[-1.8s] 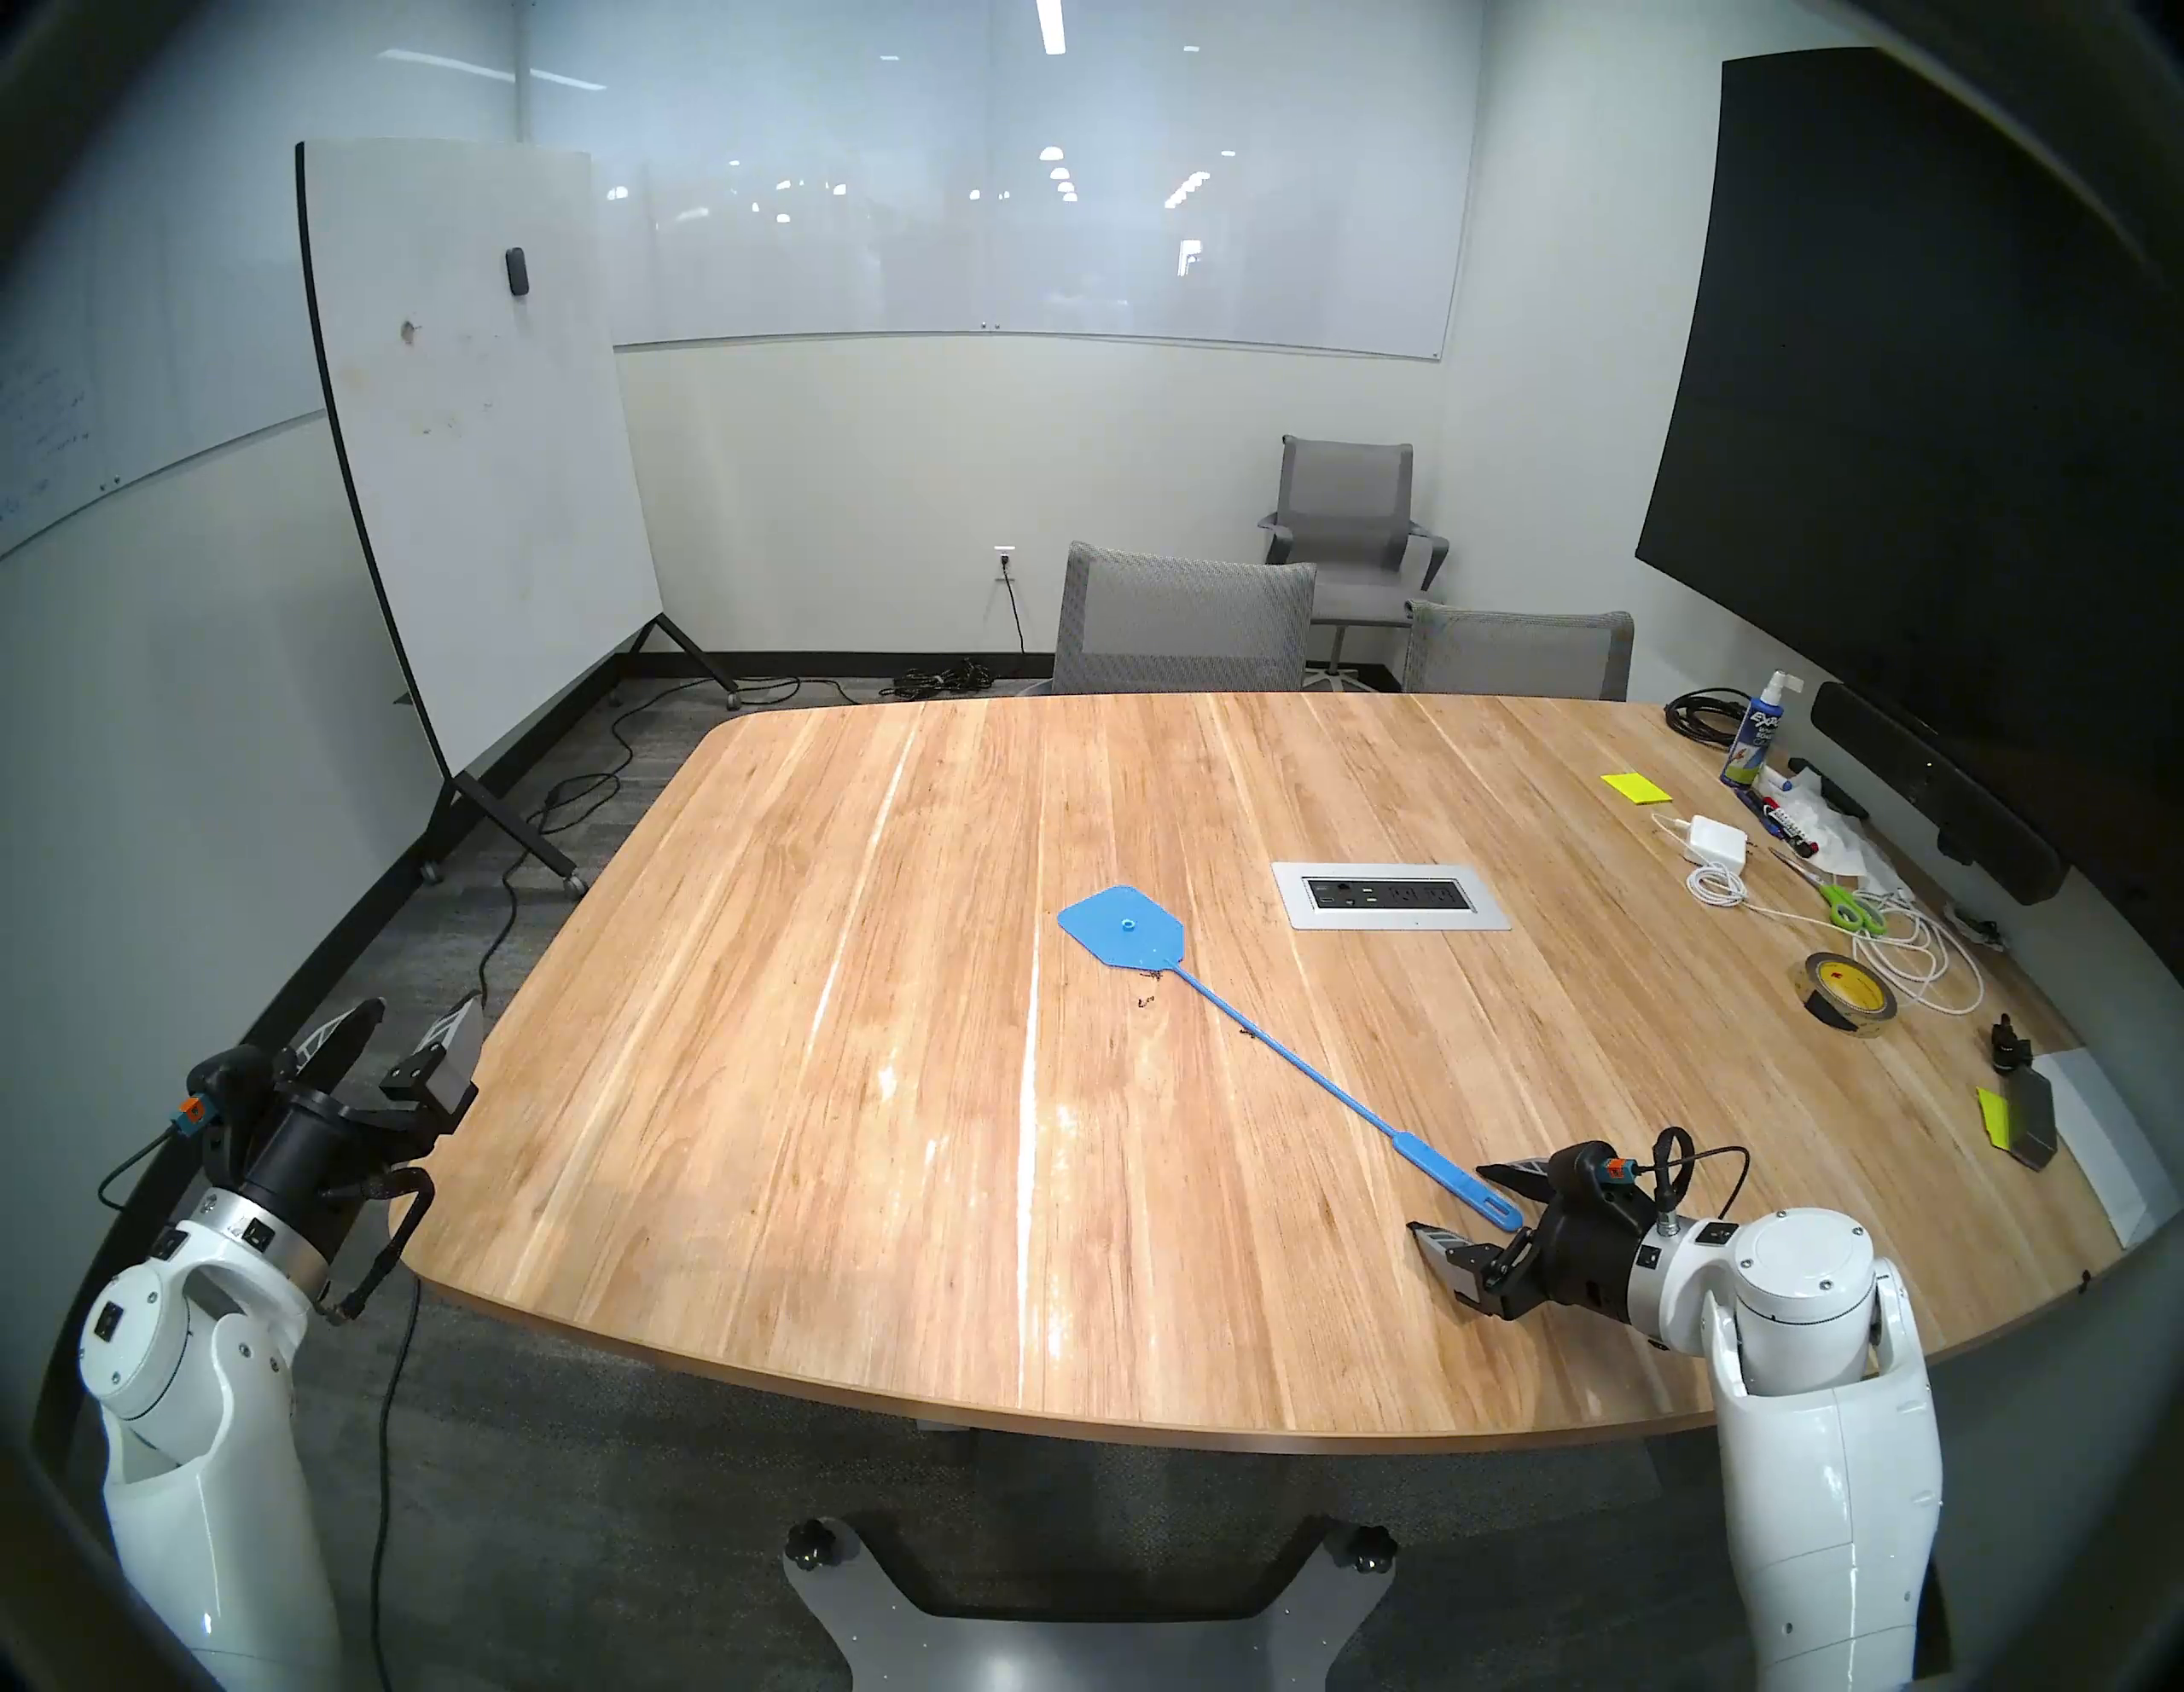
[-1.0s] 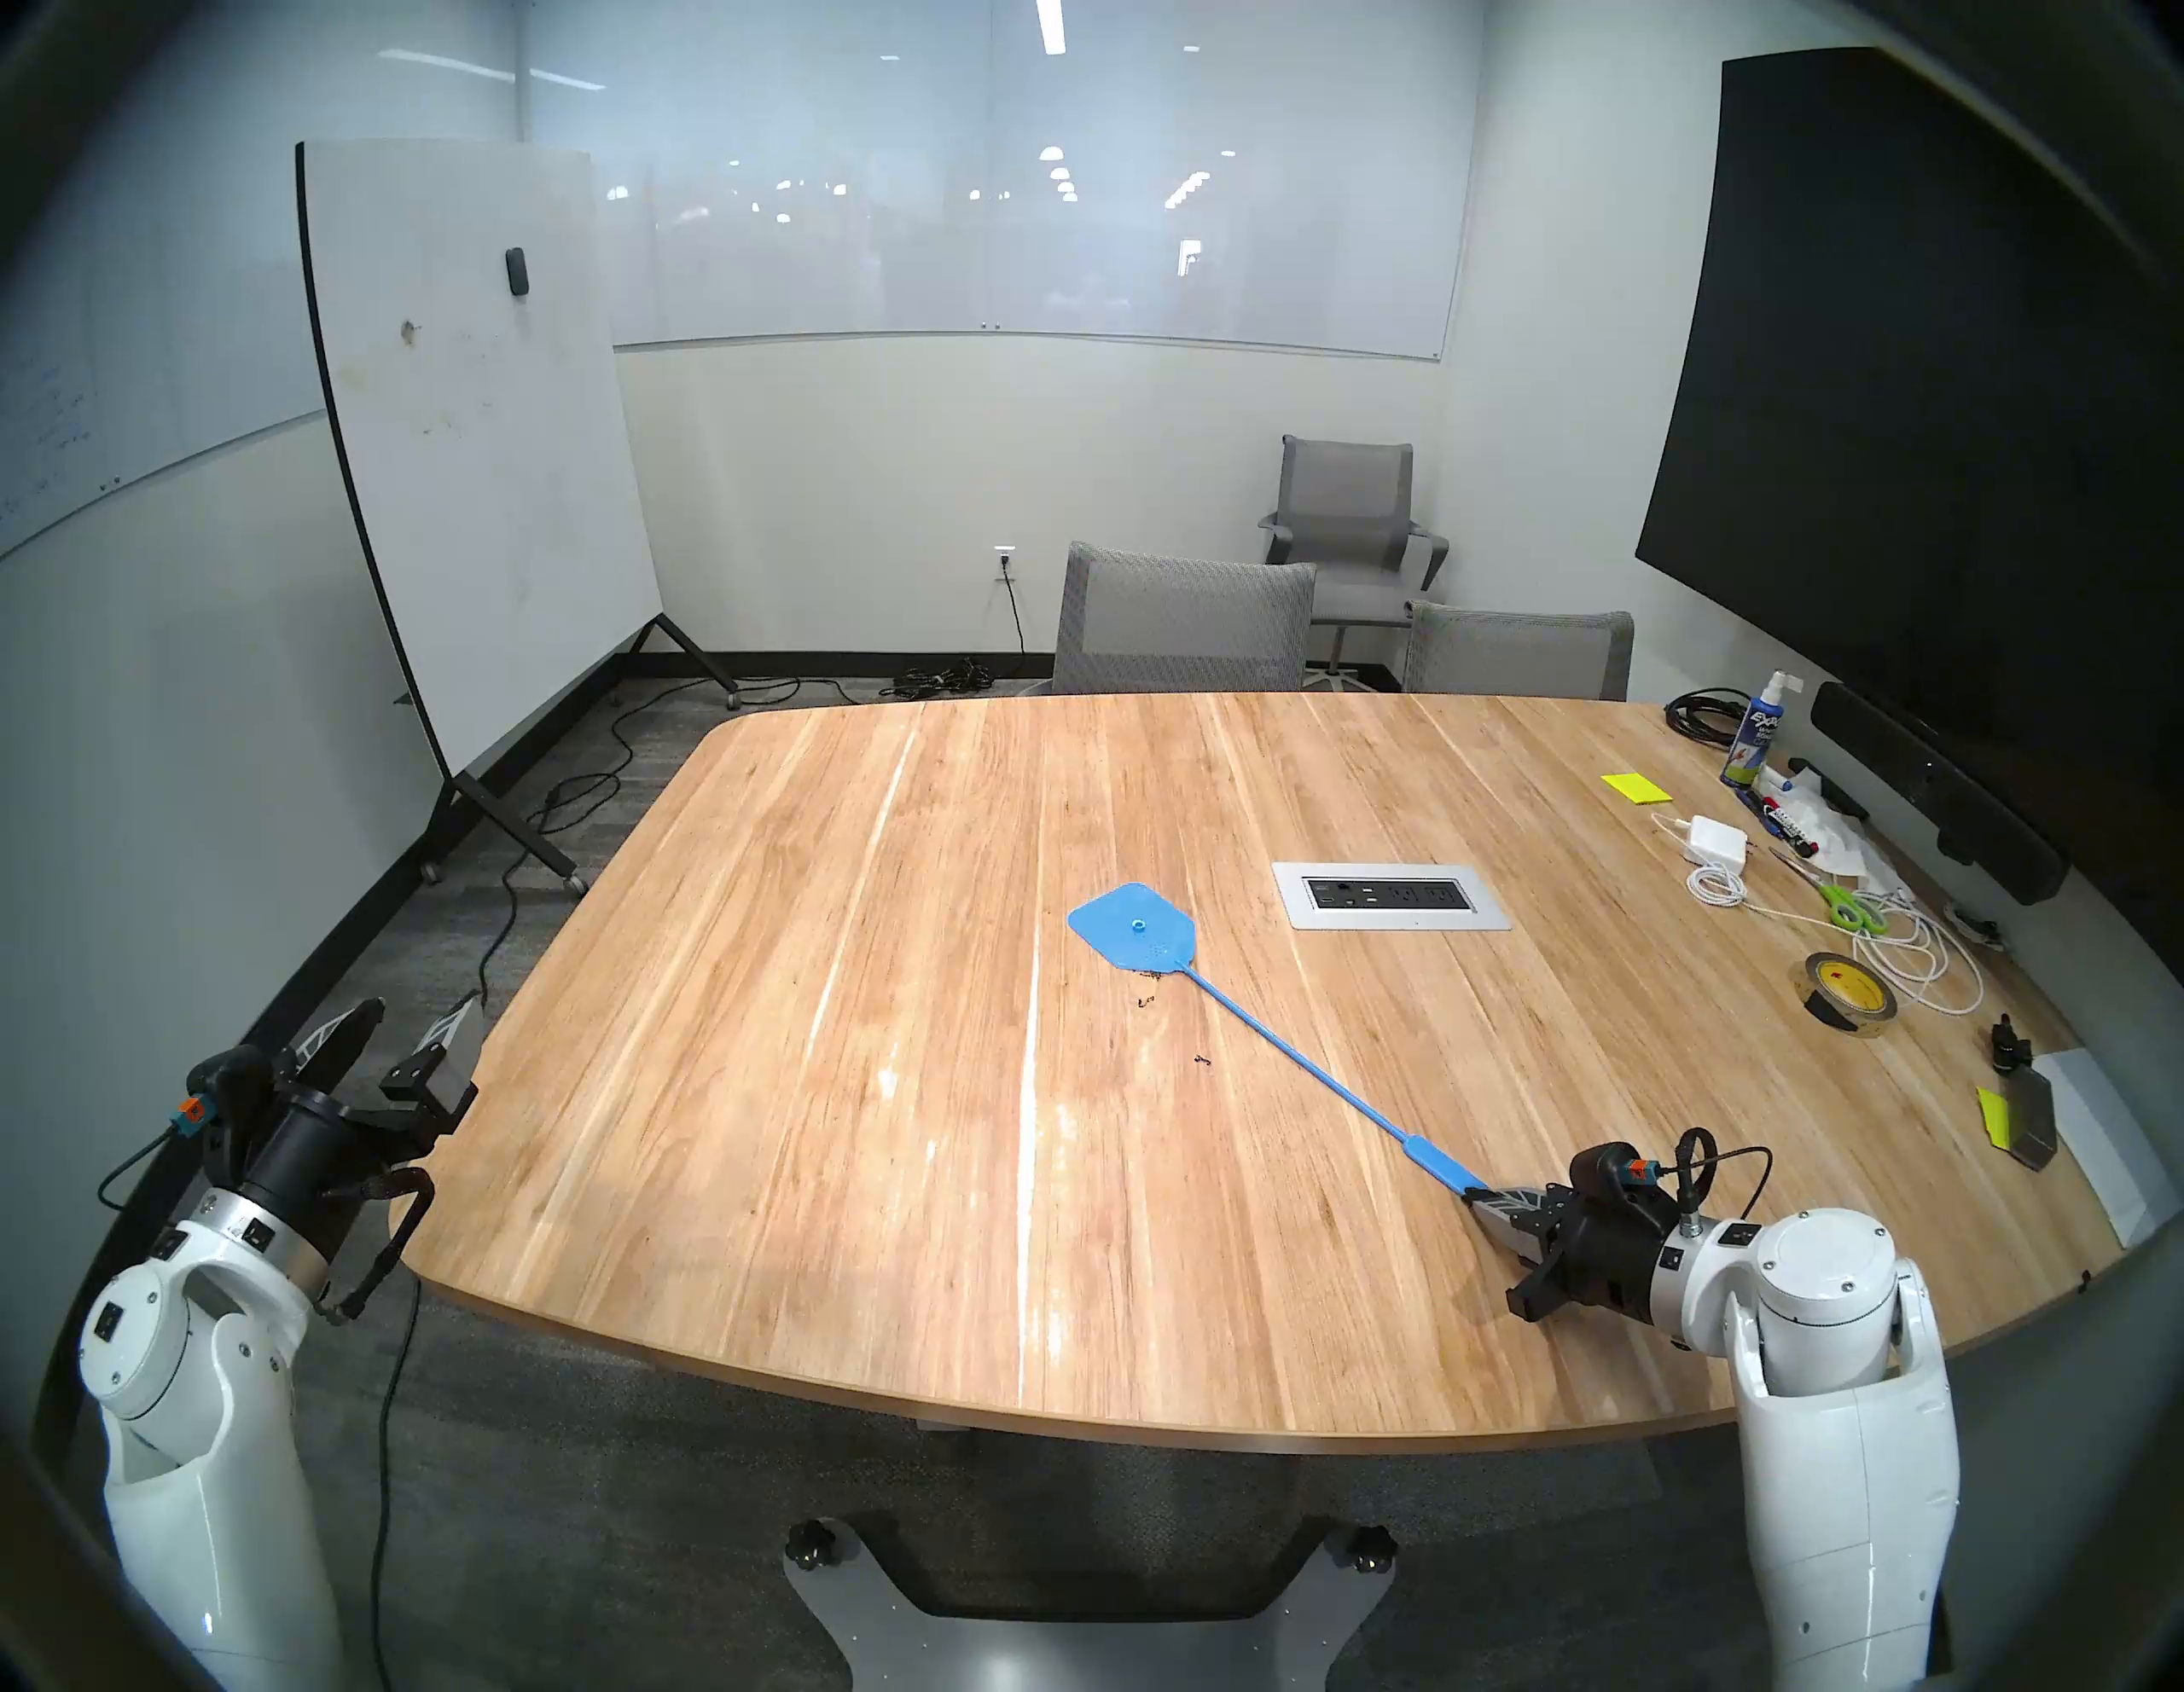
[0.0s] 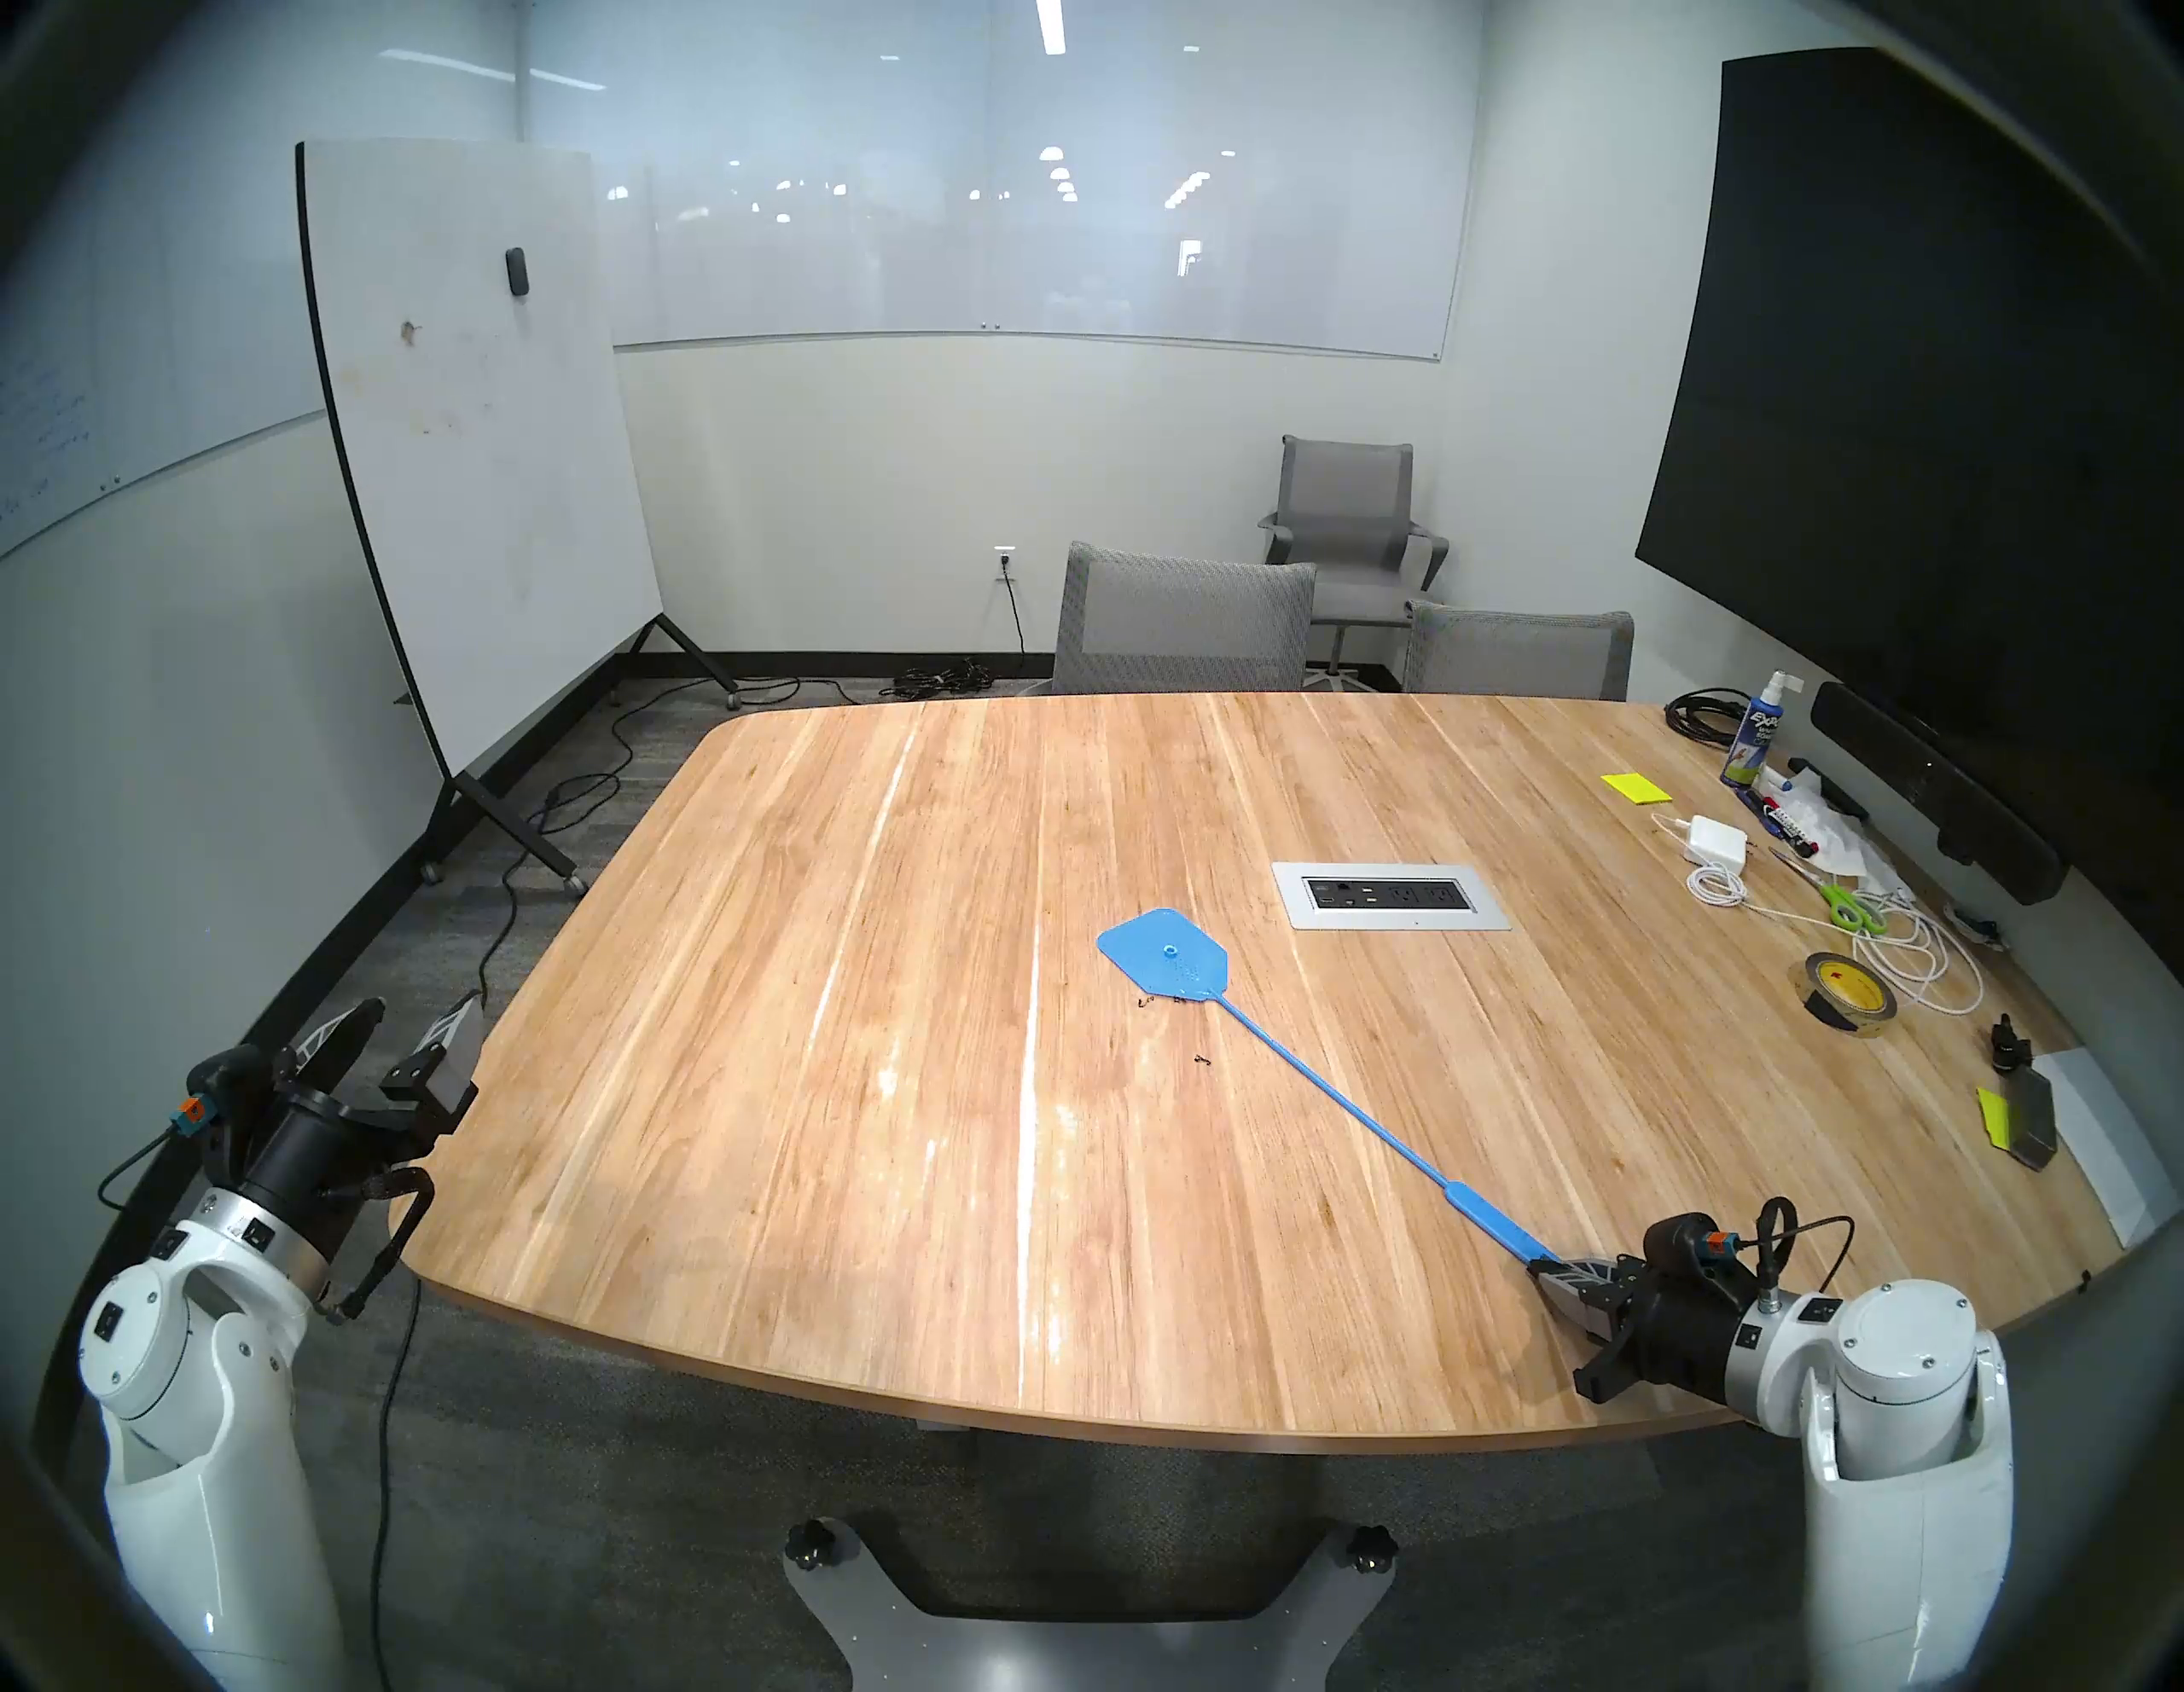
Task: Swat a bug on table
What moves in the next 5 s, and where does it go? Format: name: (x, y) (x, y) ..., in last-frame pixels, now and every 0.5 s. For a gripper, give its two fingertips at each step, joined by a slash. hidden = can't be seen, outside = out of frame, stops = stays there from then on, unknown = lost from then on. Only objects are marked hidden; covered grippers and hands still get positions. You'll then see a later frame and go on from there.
blue fly swatter: (1327, 1092) (1327, 1092) (1327, 1092) (1327, 1092) (1327, 1092) (1327, 1092) (1314, 1095) (1339, 1105) (1364, 1115) (1391, 1132) (1420, 1155)
right gripper: (1529, 1269)/(1539, 1259) (1519, 1269)/(1566, 1230) (1501, 1266)/(1577, 1201) (1467, 1269)/(1532, 1201) (1491, 1242)/(1522, 1197) (1460, 1266)/(1519, 1201) (1474, 1252)/(1491, 1225) (1500, 1268)/(1519, 1242) (1525, 1285)/(1545, 1262) (1551, 1312)/(1572, 1288) (1583, 1344)/(1604, 1318)

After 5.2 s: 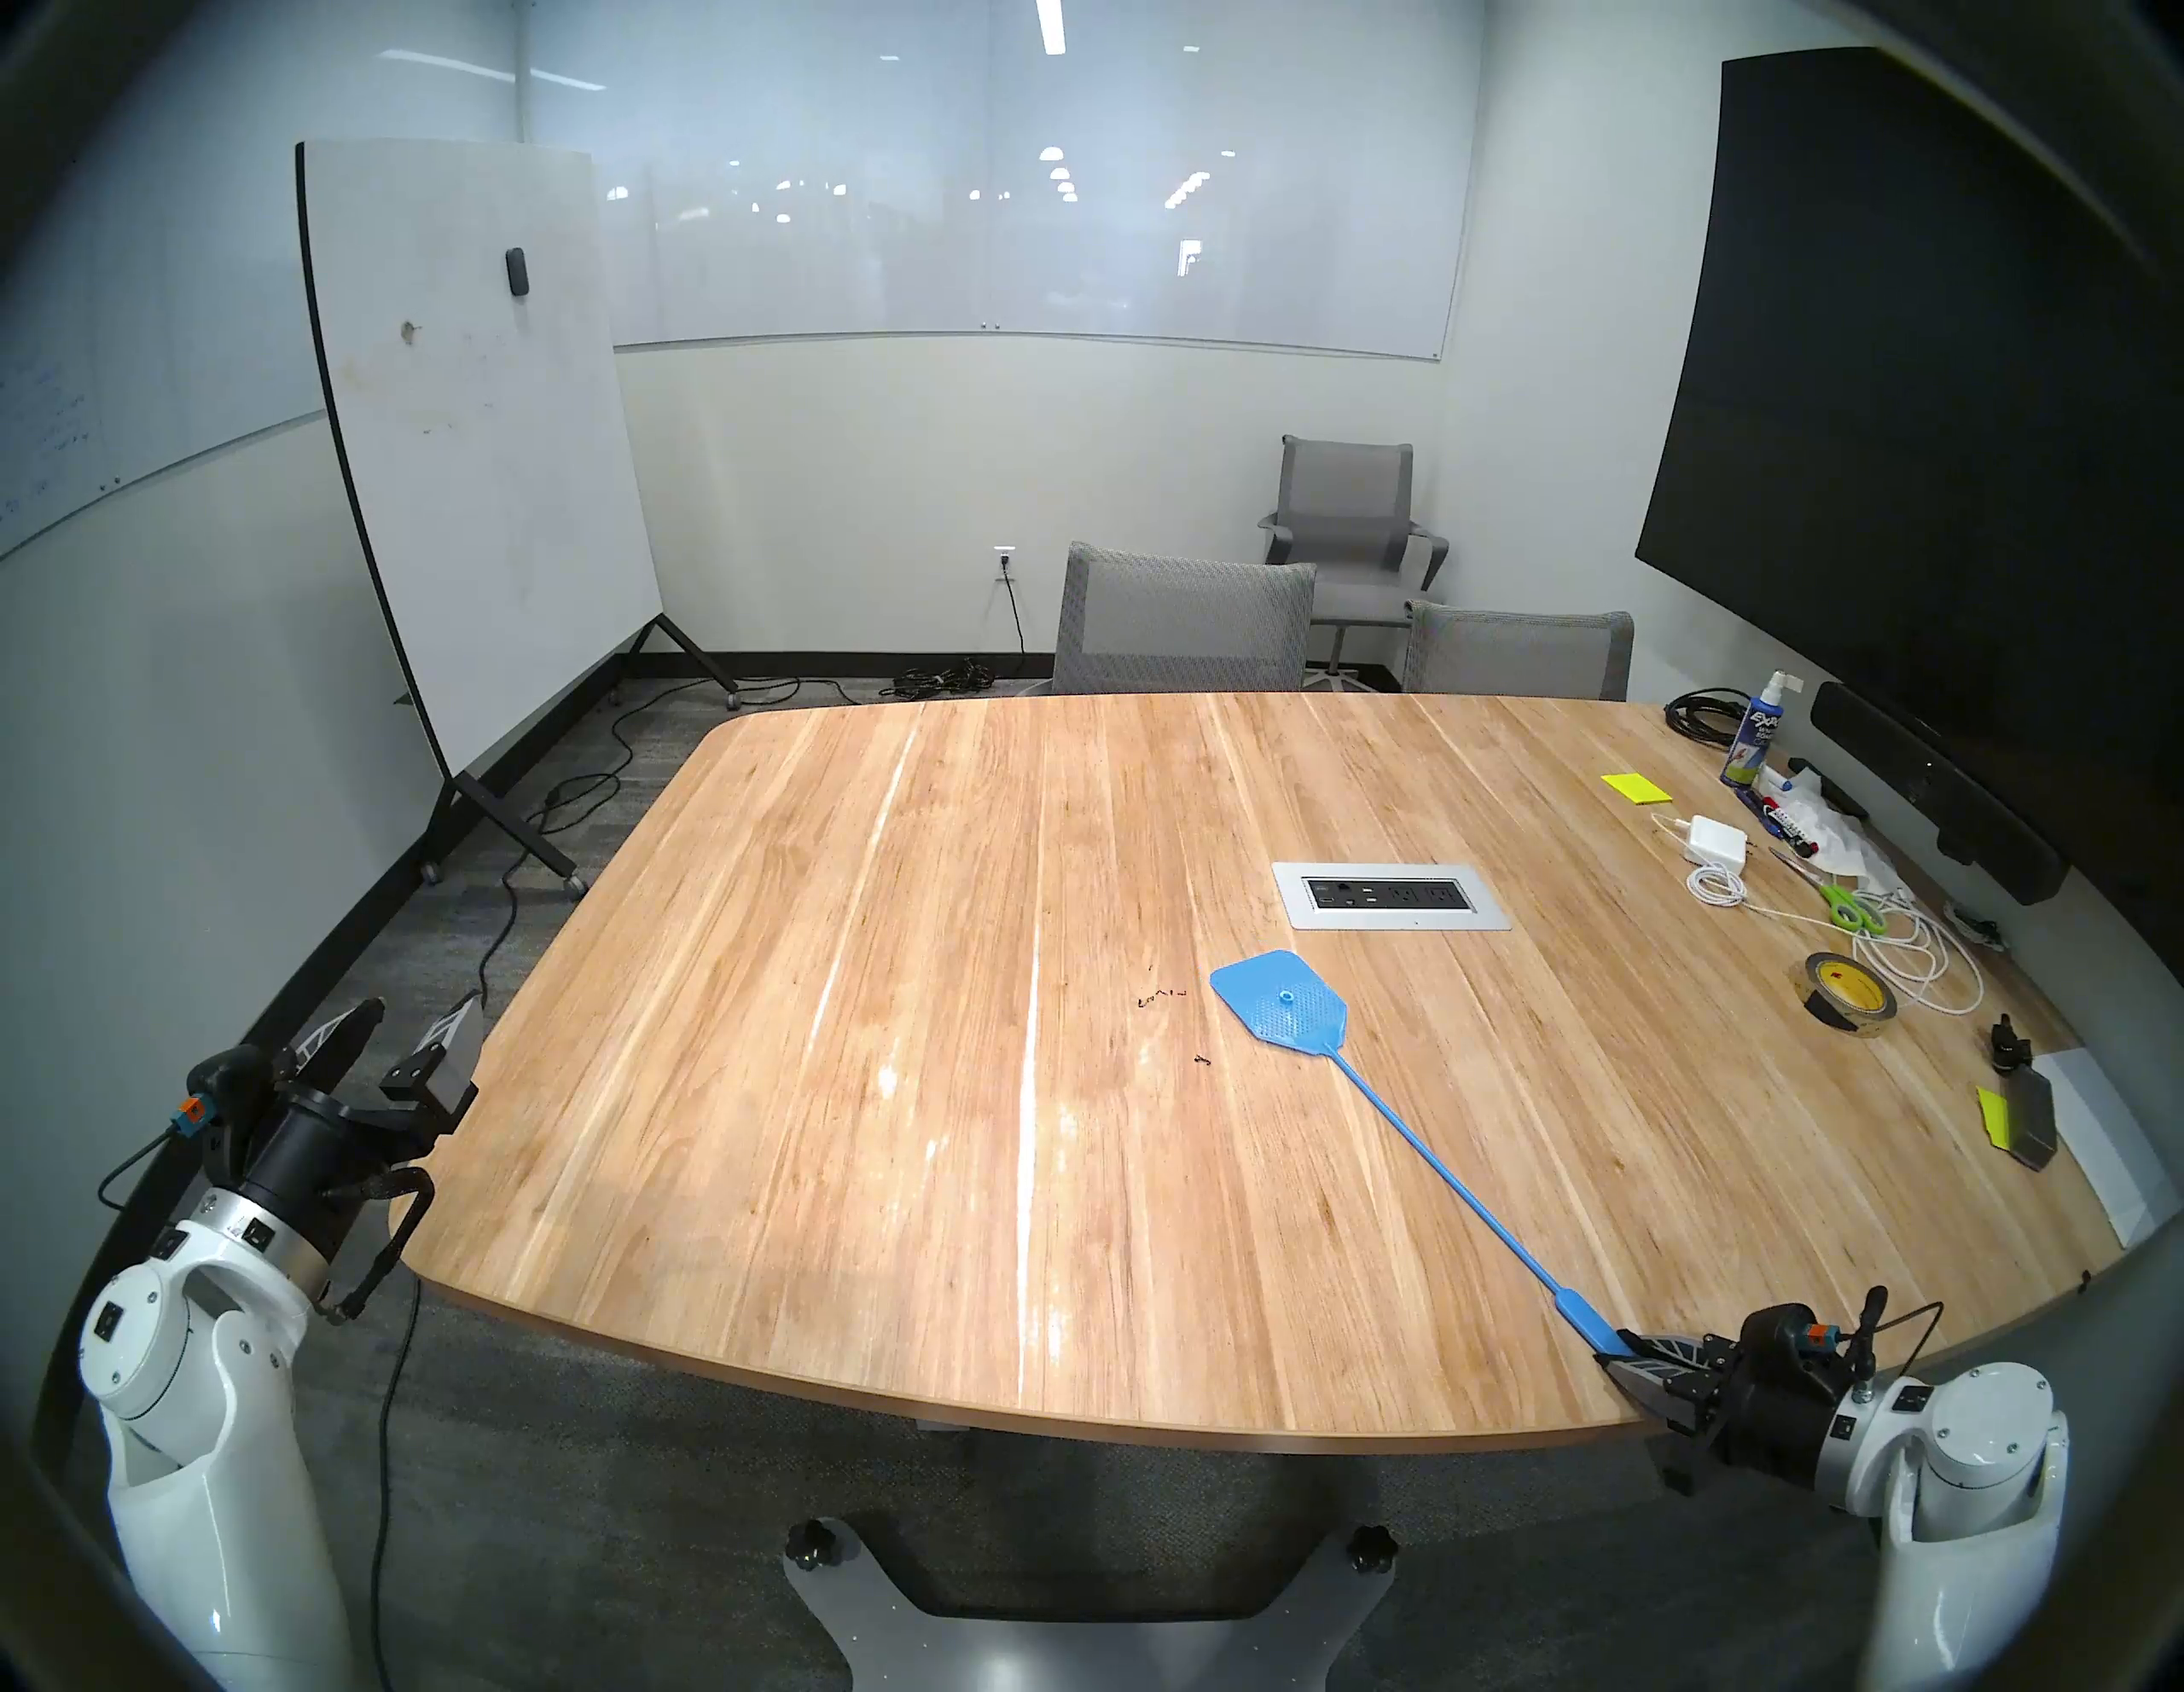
blue fly swatter: (1430, 1163) (1478, 1180) (1495, 1211) (1504, 1221) (1512, 1227) (1519, 1227) (1520, 1231) stops
right gripper: (1597, 1358)/(1617, 1330) (1638, 1392)/(1659, 1368) (1662, 1436)/(1682, 1409) (1674, 1458)/(1695, 1433) (1683, 1469)/(1706, 1445) (1693, 1466)/(1711, 1448) (1688, 1471)/(1724, 1438) (1676, 1491)/(1759, 1412) (1727, 1474)/(1816, 1395) (1843, 1463)/(1918, 1385) (1887, 1426)/(1949, 1388)

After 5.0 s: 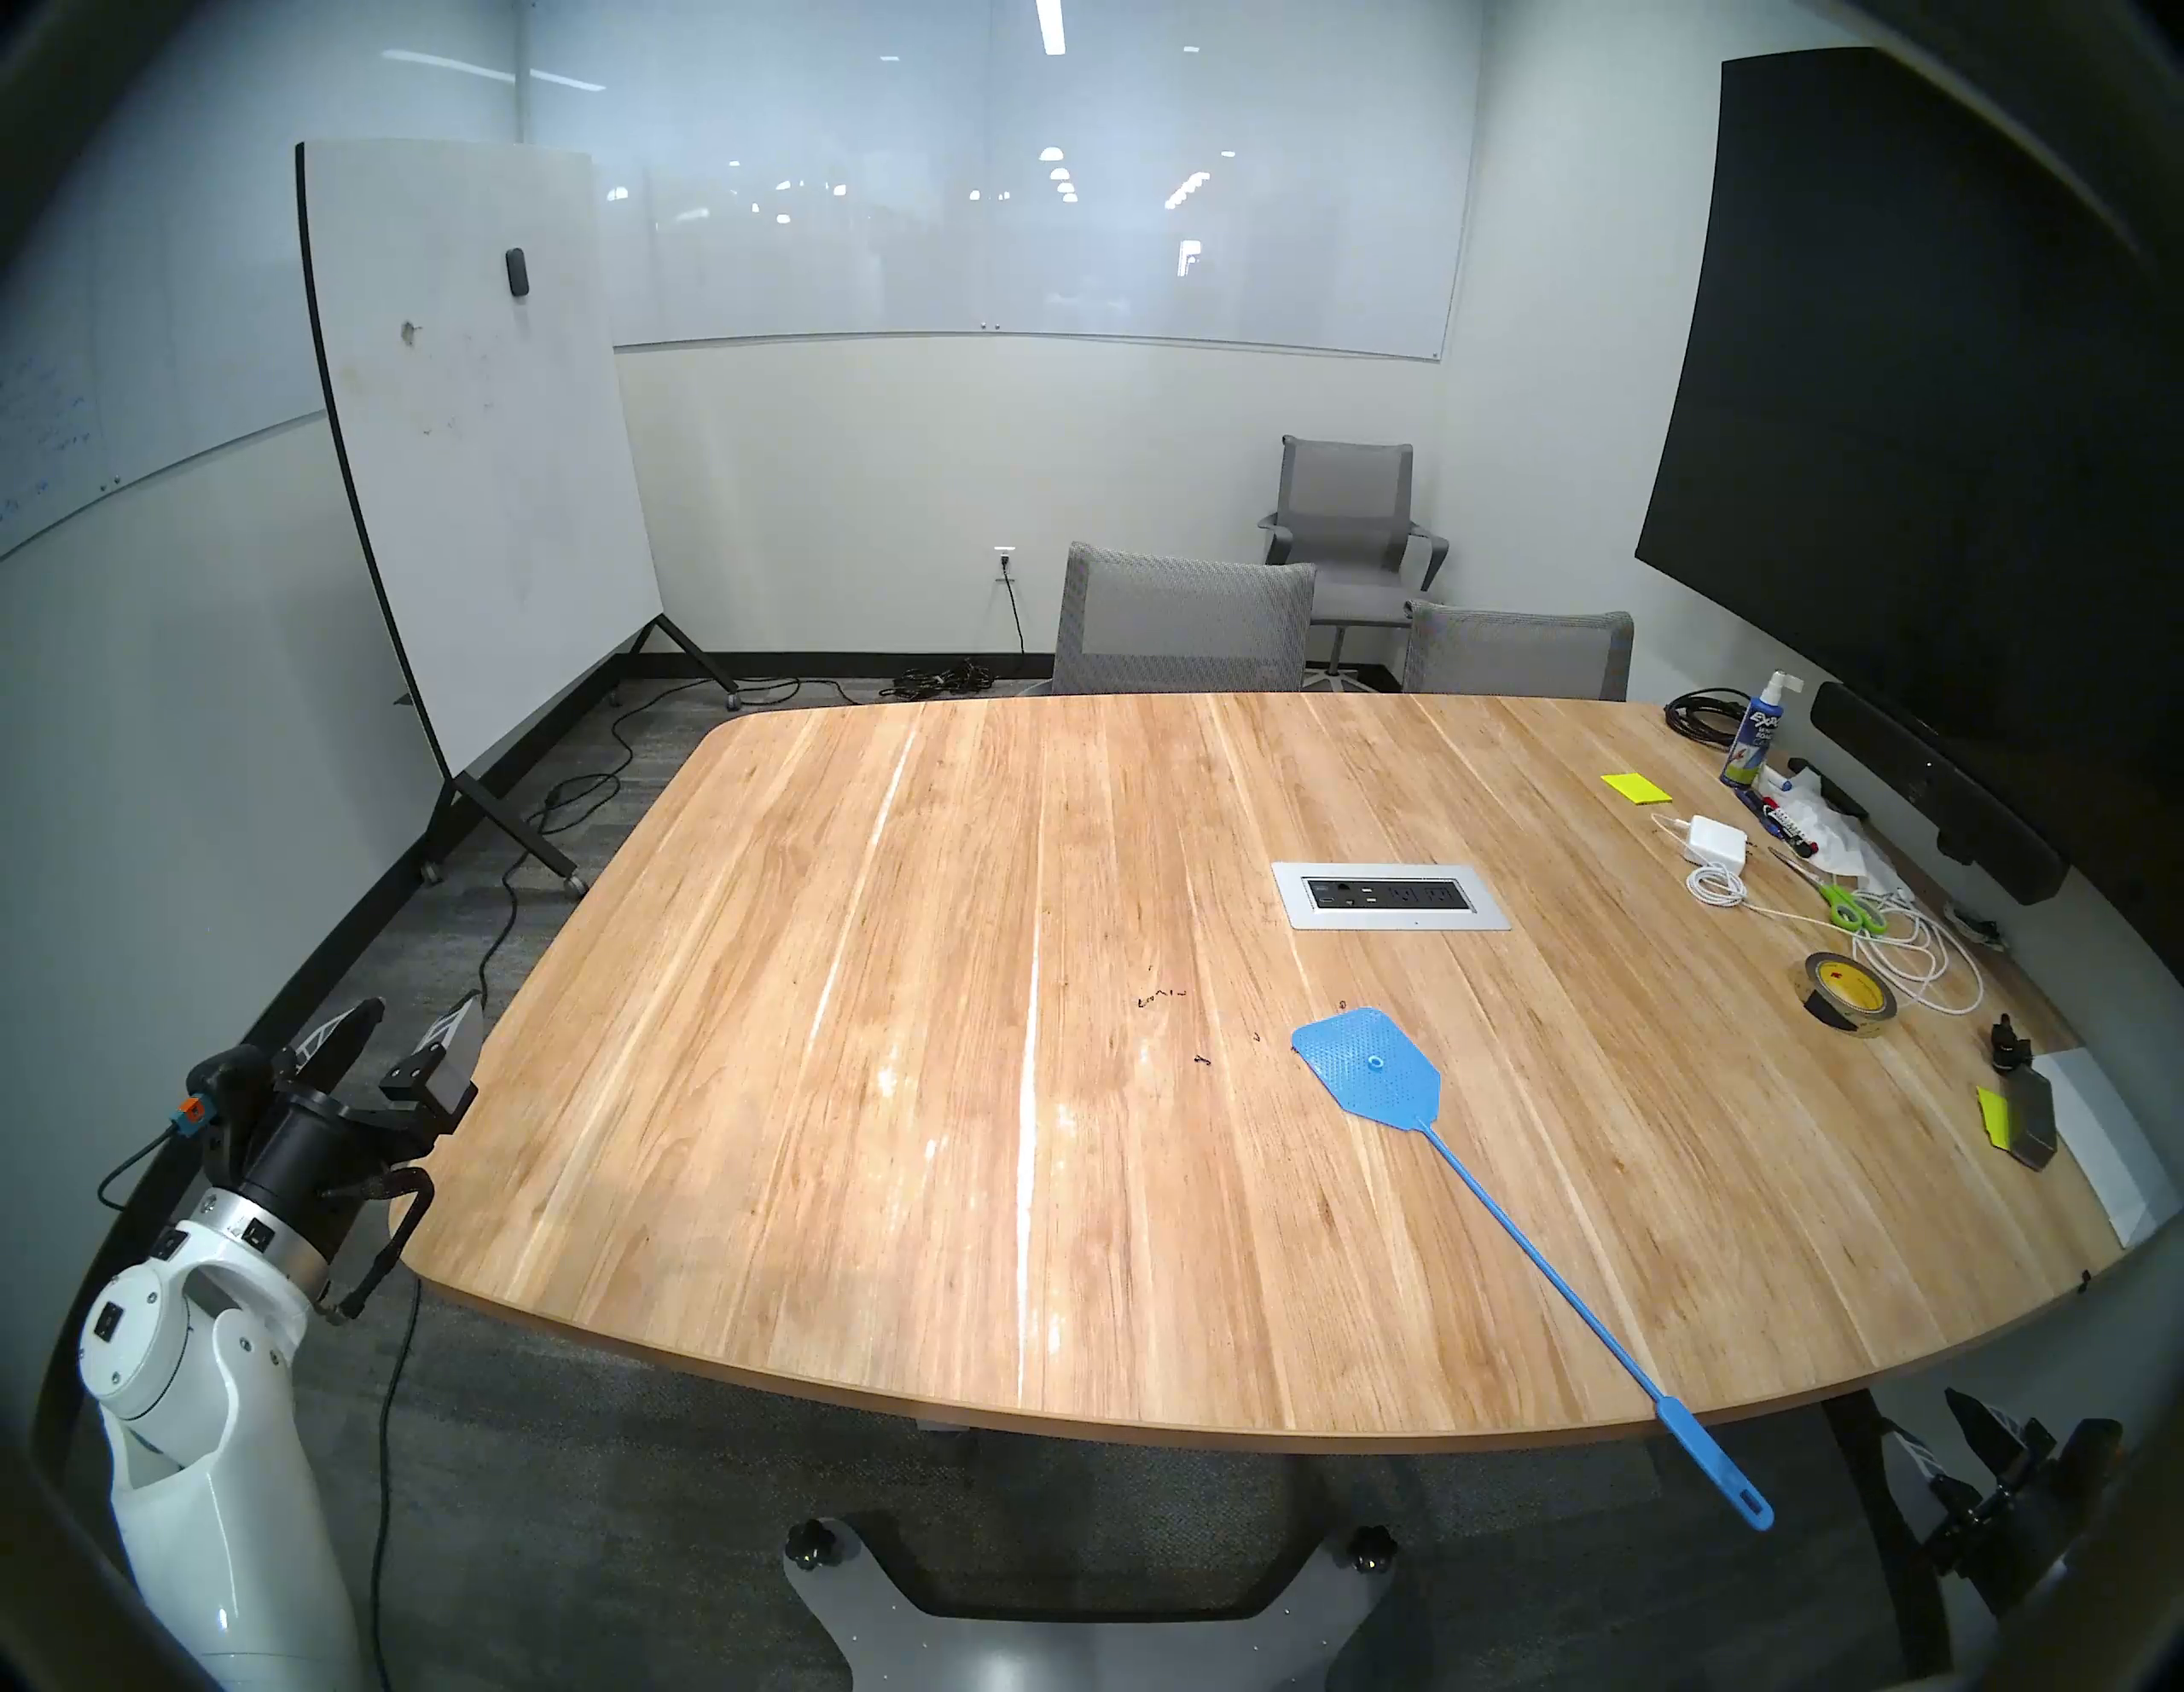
right gripper: (1887, 1426)/(1949, 1388) (1859, 1472)/(1935, 1455) (1831, 1519)/(1921, 1522) (1808, 1550)/(1883, 1572) (1787, 1577)/(1840, 1617) (1765, 1605)/(1797, 1662) (1761, 1592)/(1777, 1649) (1760, 1571)/(1763, 1615) (1758, 1550)/(1749, 1577) (1757, 1506)/(1741, 1534) (1762, 1481)/(1747, 1523)

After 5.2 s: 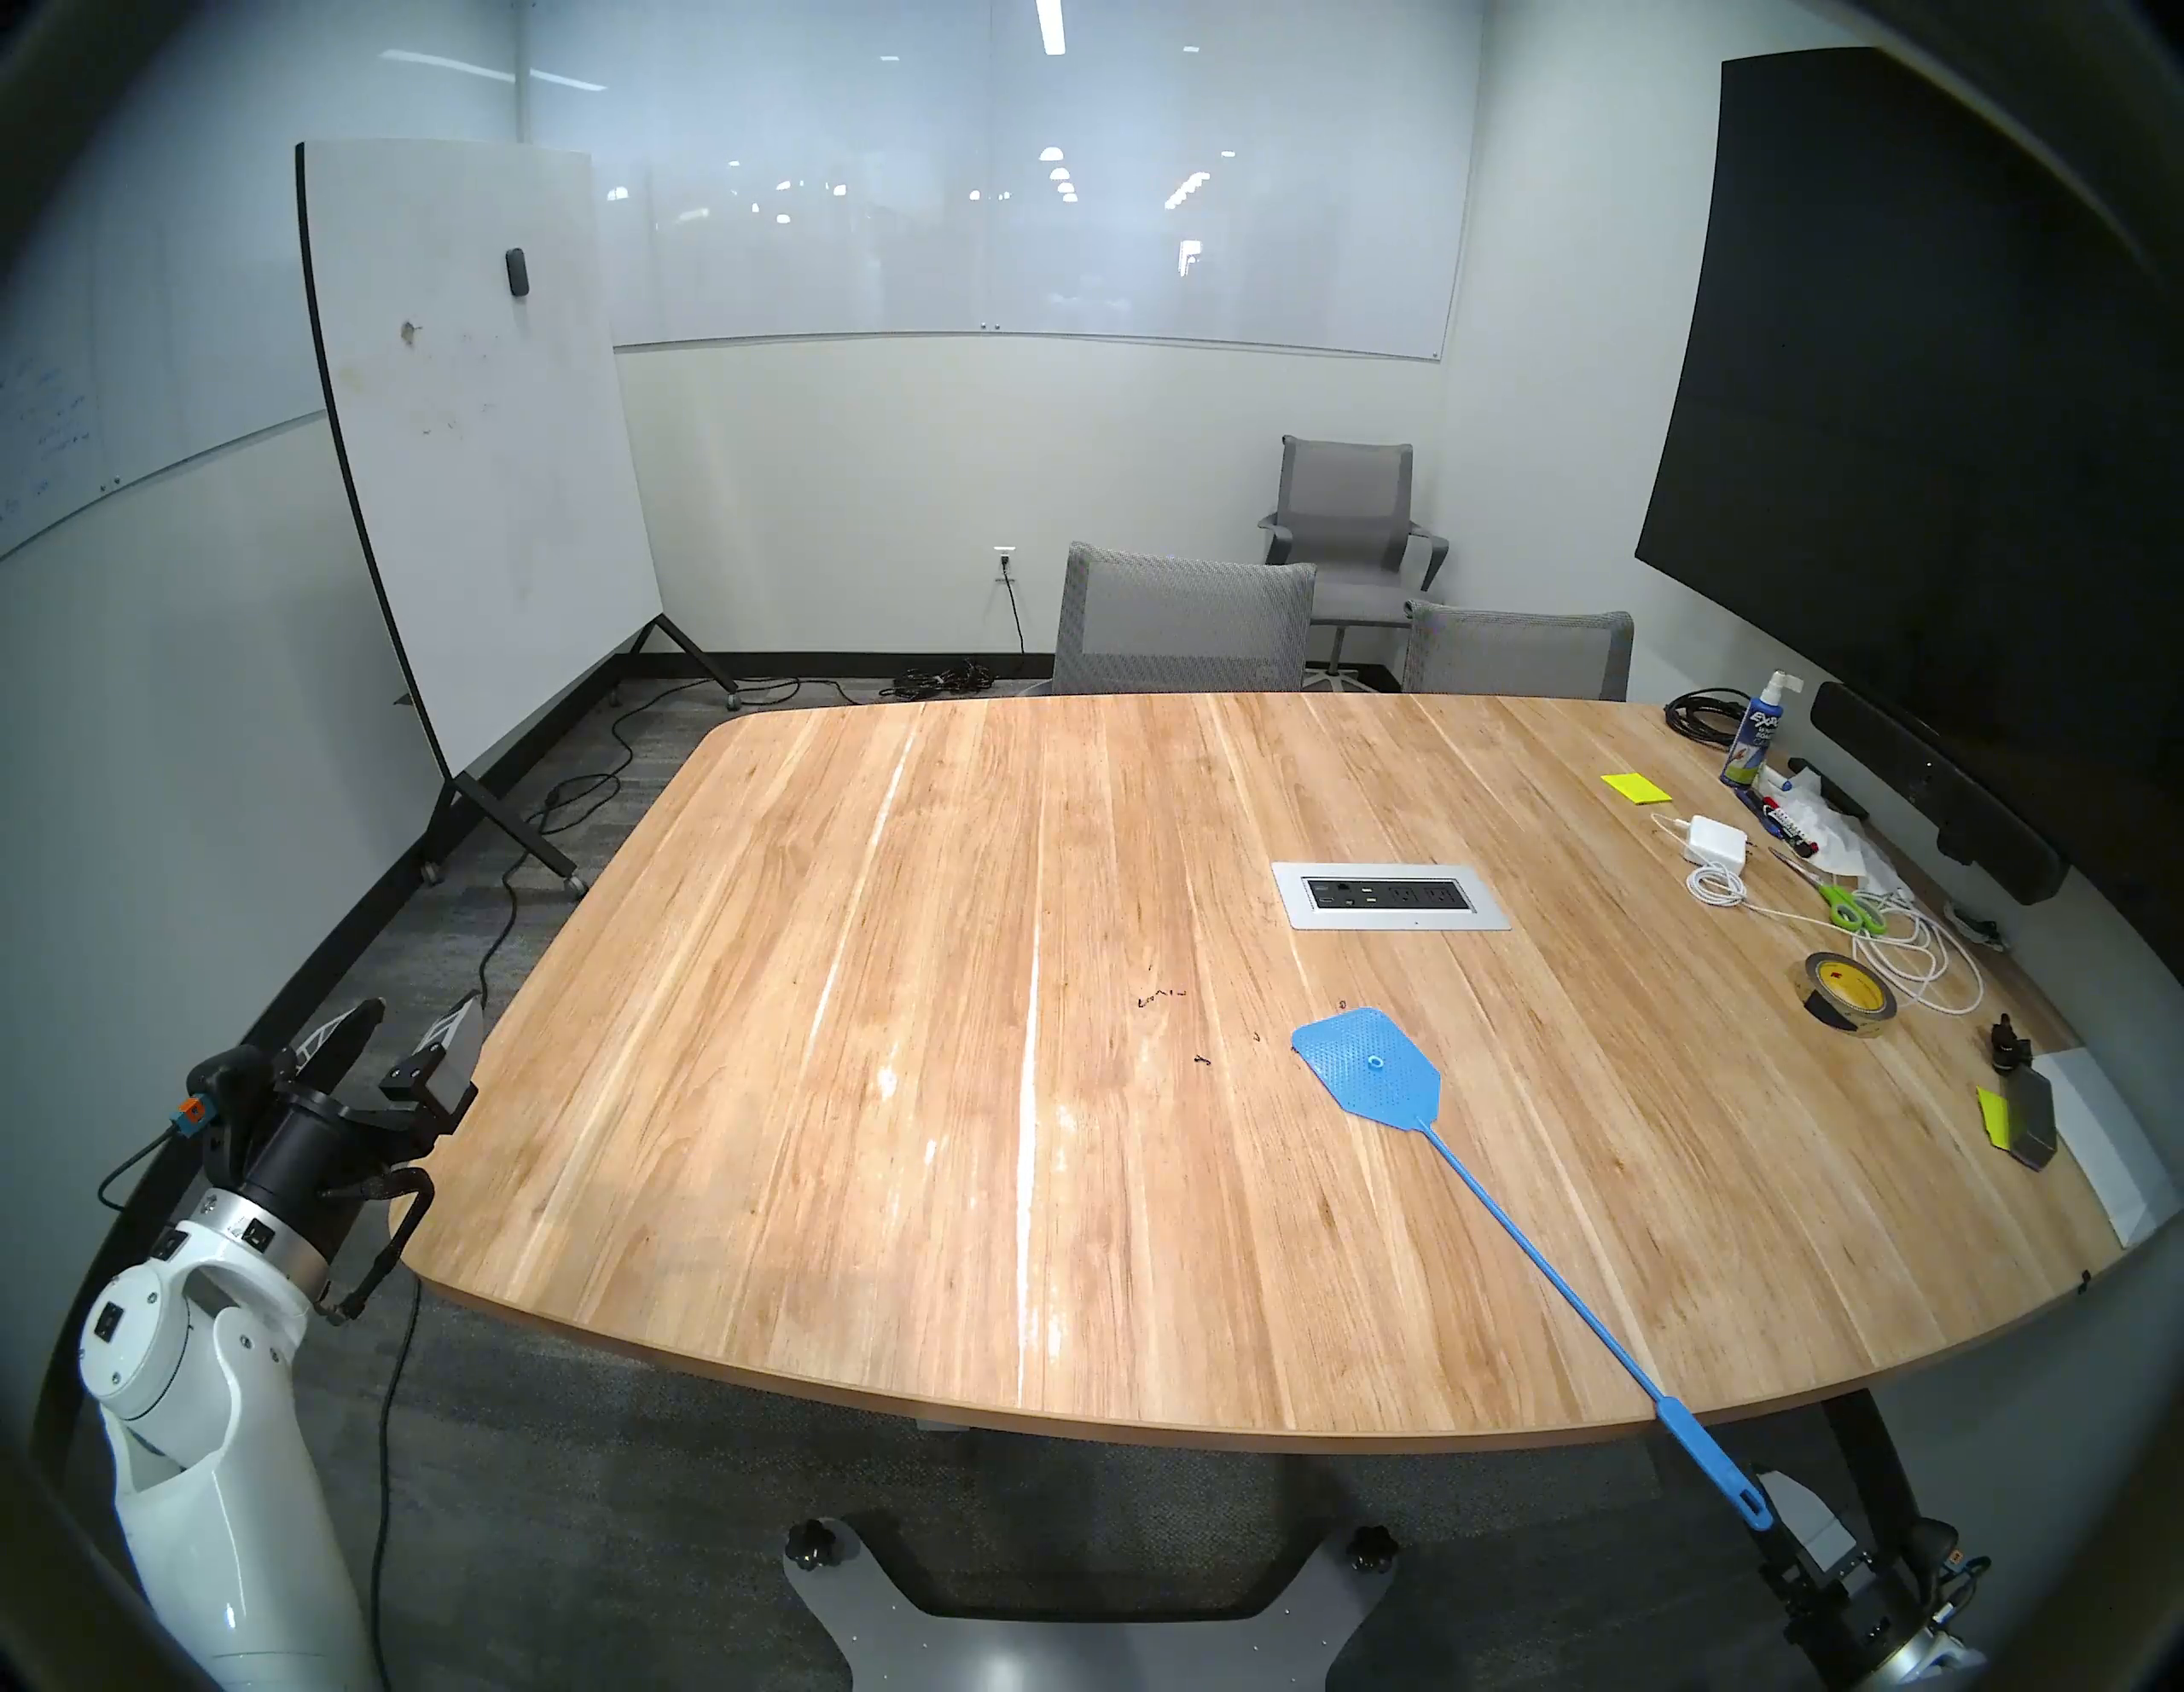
blue fly swatter: (1522, 1245) (1522, 1245) (1527, 1240) (1532, 1229) (1524, 1214) (1518, 1193) (1534, 1164) (1549, 1135) (1536, 1099) (1564, 1066) (1554, 1042)
right gripper: (1764, 1474)/(1751, 1521) (1752, 1466)/(1741, 1514) (1739, 1467)/(1735, 1501) (1733, 1461)/(1735, 1481) (1729, 1434)/(1729, 1455) (1724, 1404)/(1724, 1424) (1744, 1373)/(1742, 1392) (1764, 1343)/(1761, 1361) (1762, 1321)/(1759, 1341) (1796, 1297)/(1791, 1318) (1798, 1281)/(1792, 1302)

